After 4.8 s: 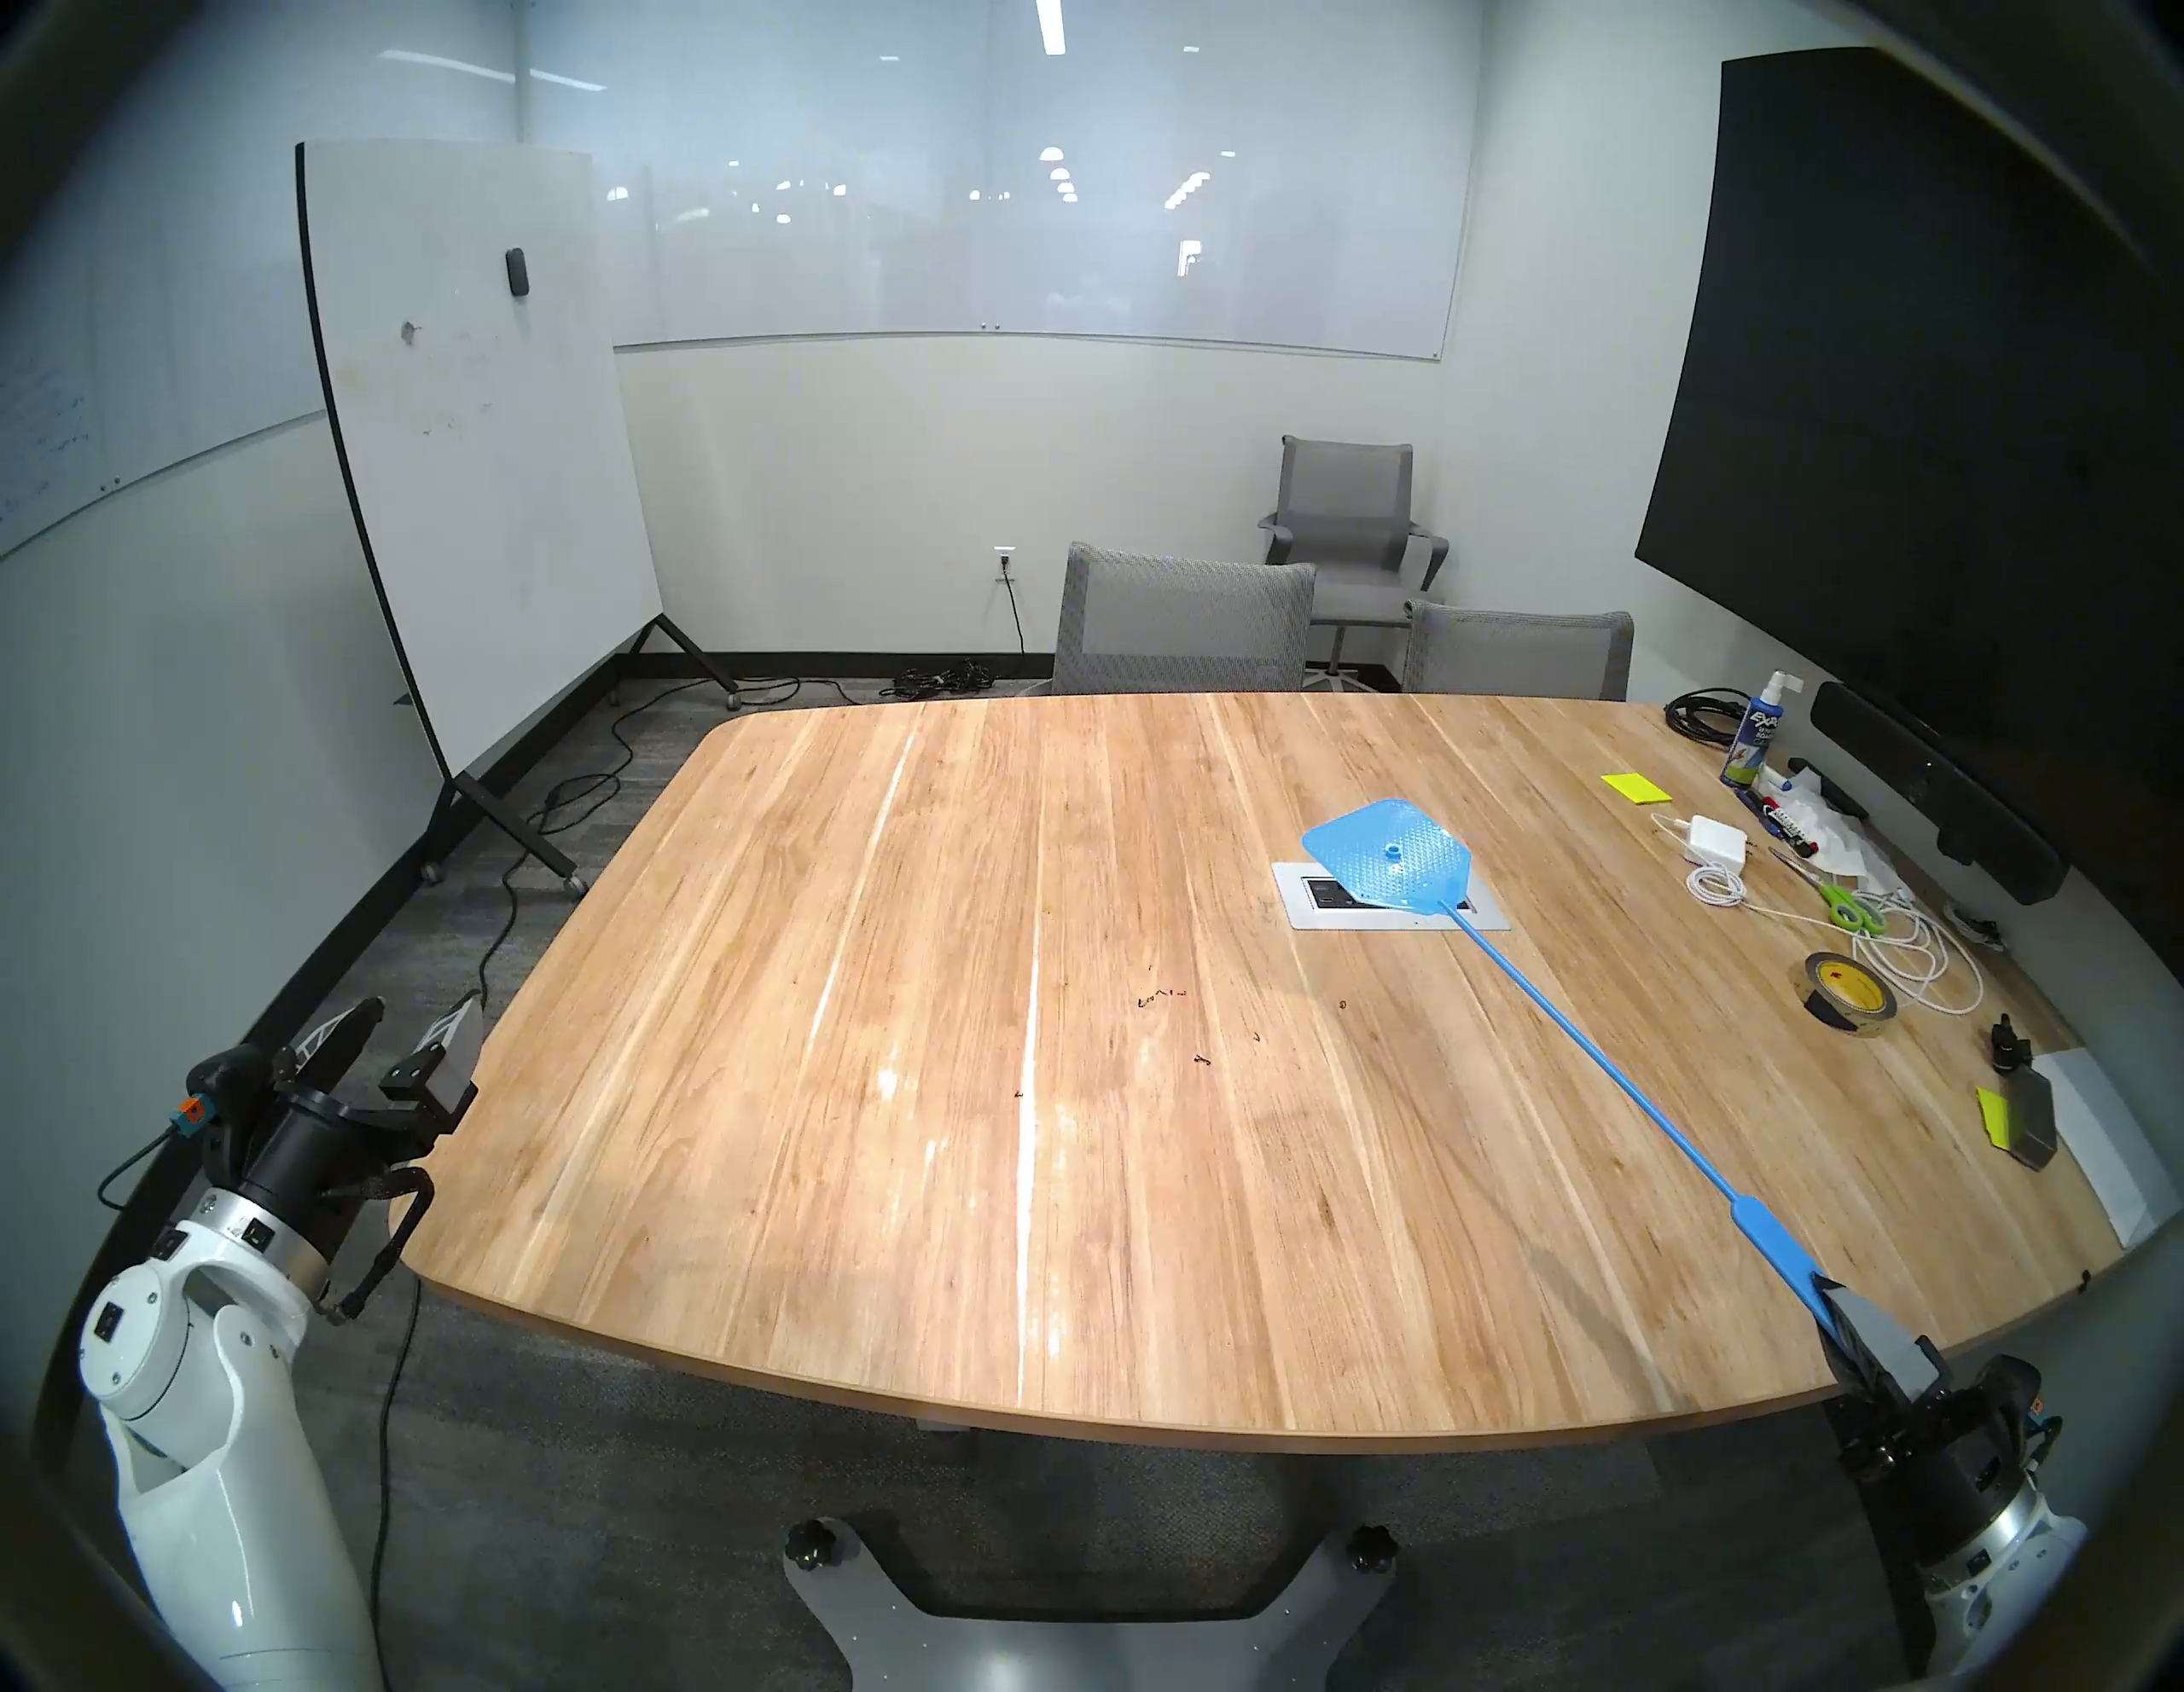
blue fly swatter: (1587, 1047) (1505, 1034) (1515, 1037) (1283, 1289) (1280, 1255) (1420, 1081) (1371, 1150) (1411, 1097) (1469, 1019) (1458, 1038) (1419, 1097)
right gripper: (1822, 1283)/(1816, 1303) (1761, 1279)/(1757, 1300) (1768, 1283)/(1764, 1303) (1515, 1518)/(1519, 1539) (1522, 1467)/(1522, 1487) (1679, 1341)/(1679, 1361) (1594, 1350)/(1594, 1368) (1621, 1283)/(1621, 1302) (1693, 1231)/(1691, 1251) (1675, 1259)/(1672, 1279) (1611, 1310)/(1610, 1330)

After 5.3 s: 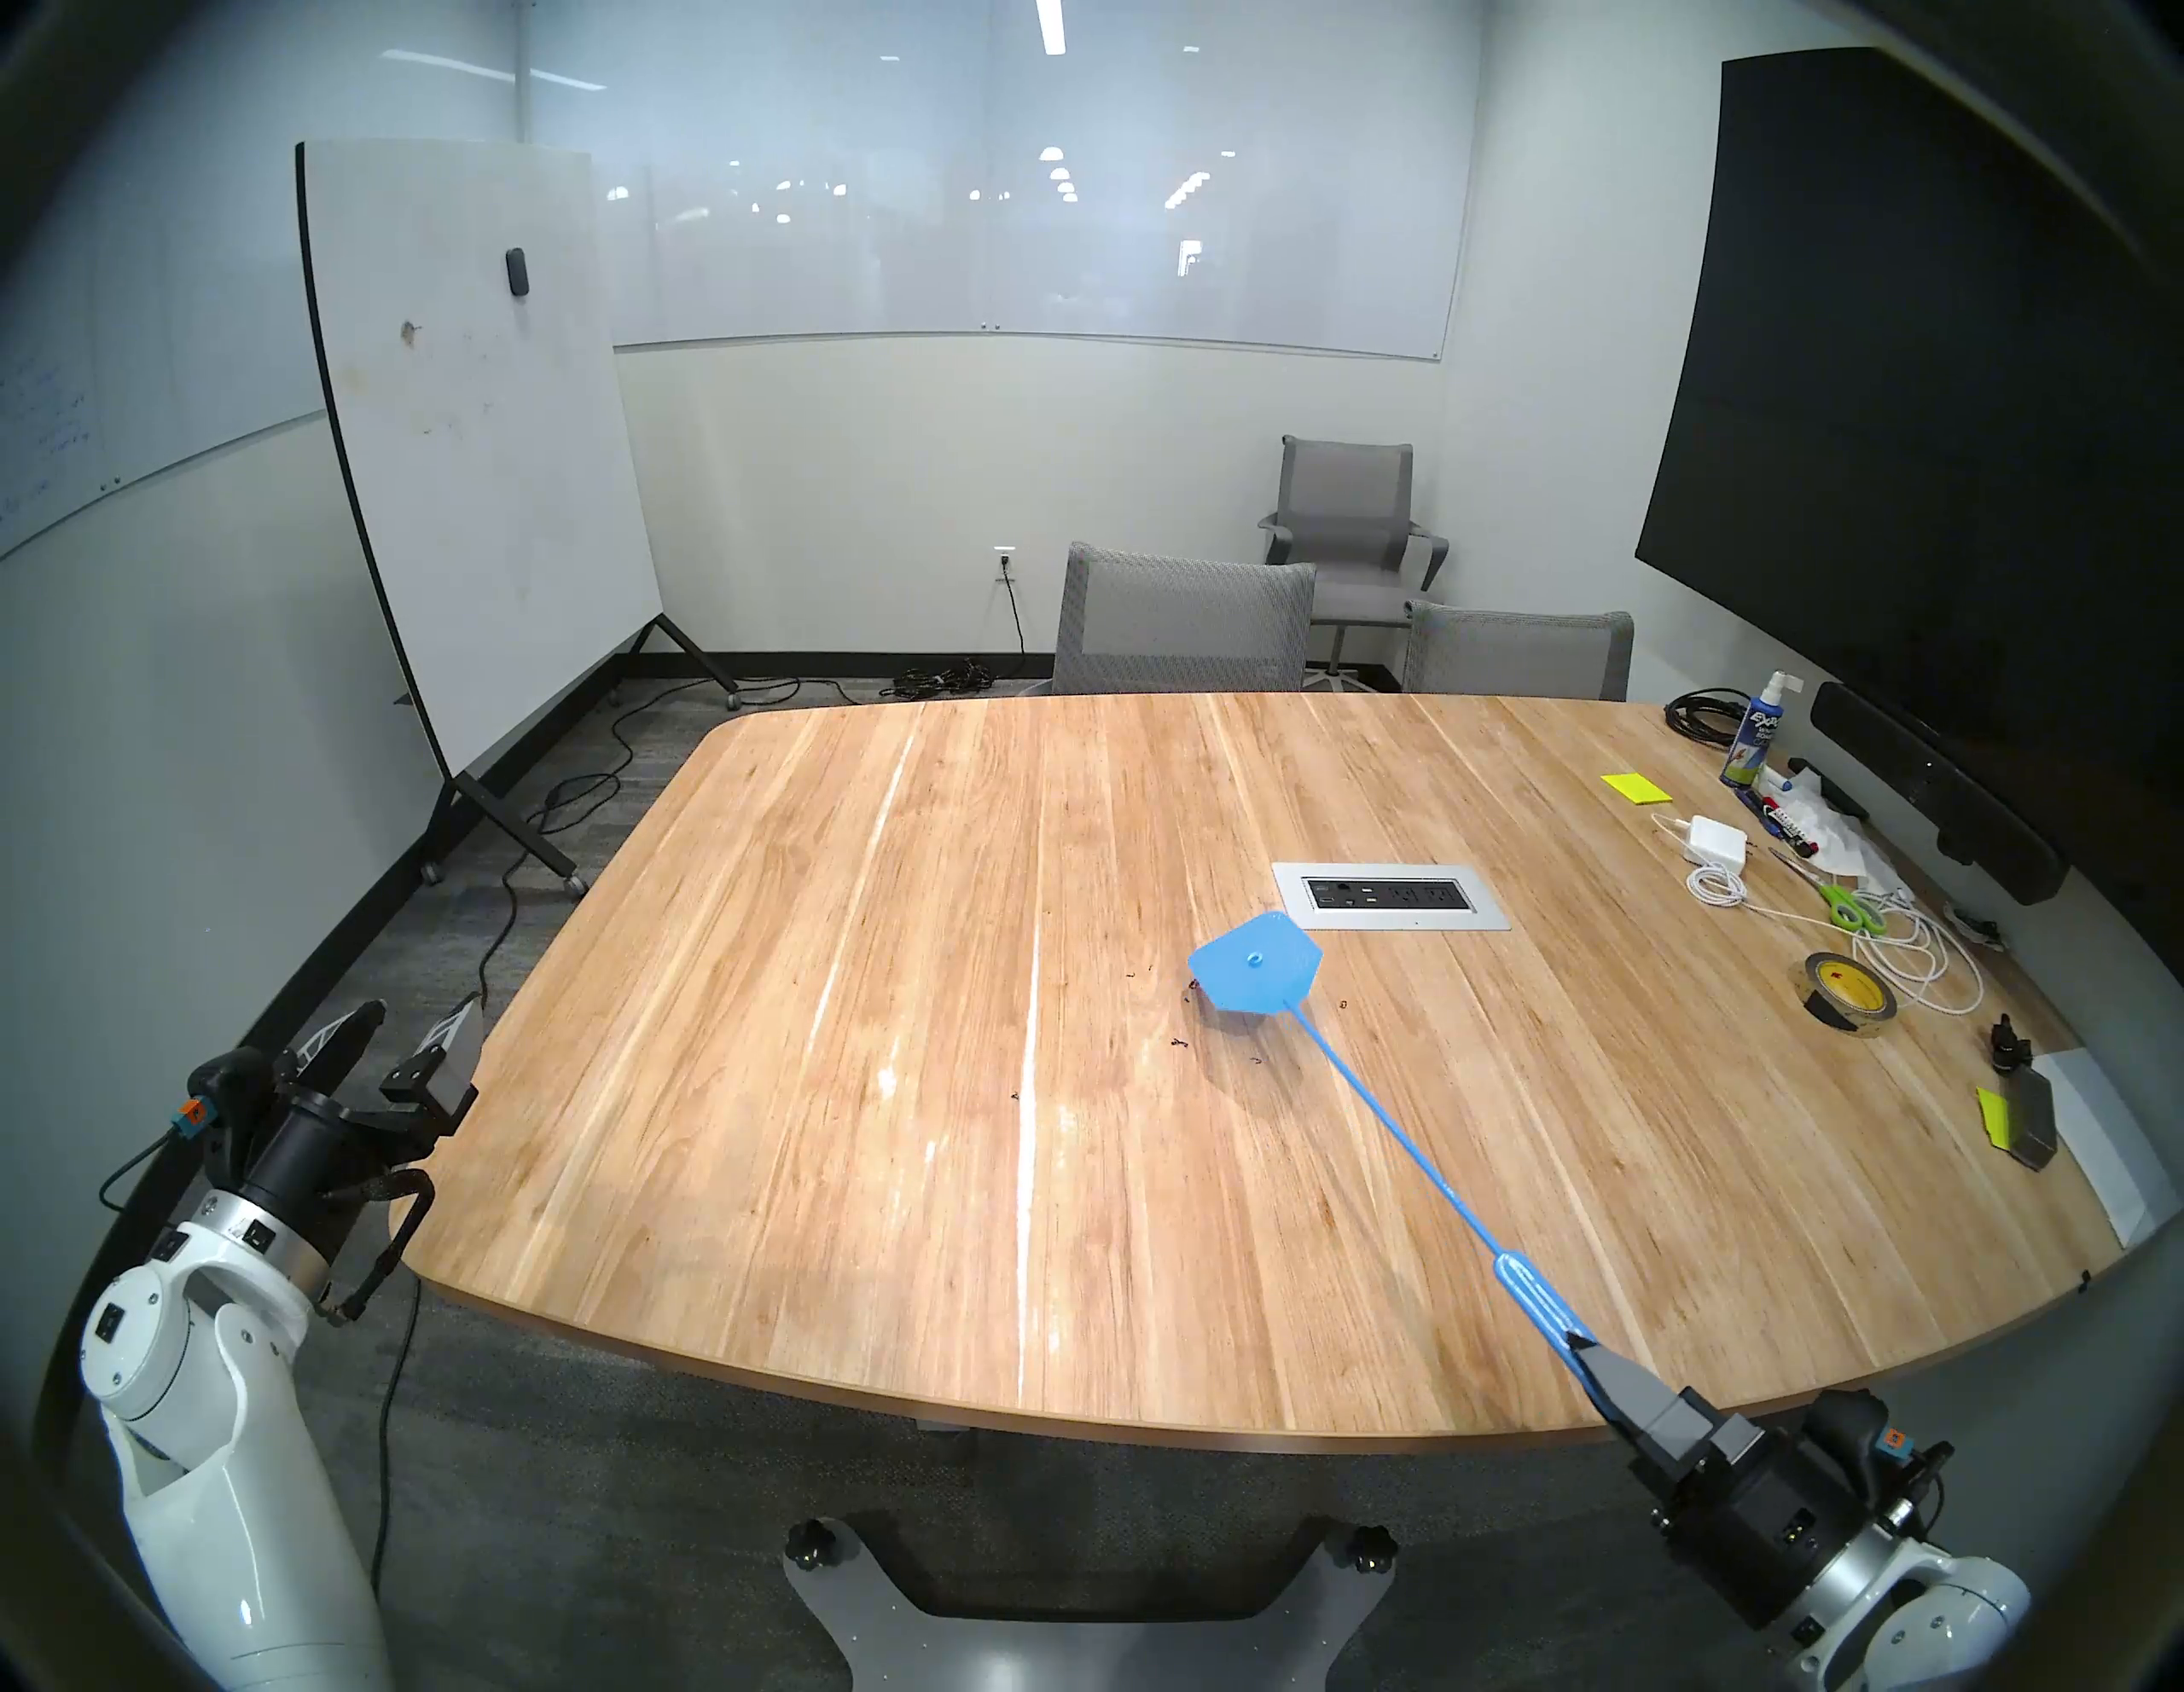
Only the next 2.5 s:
blue fly swatter: (1396, 1133) (1481, 1081) (1547, 1041) (1534, 1035) (1516, 1076) (1512, 1088)
right gripper: (1573, 1341)/(1573, 1361) (1638, 1272)/(1636, 1293) (1683, 1213)/(1680, 1234) (1657, 1185)/(1657, 1206) (1671, 1133)/(1691, 1192) (1681, 1090)/(1702, 1150)

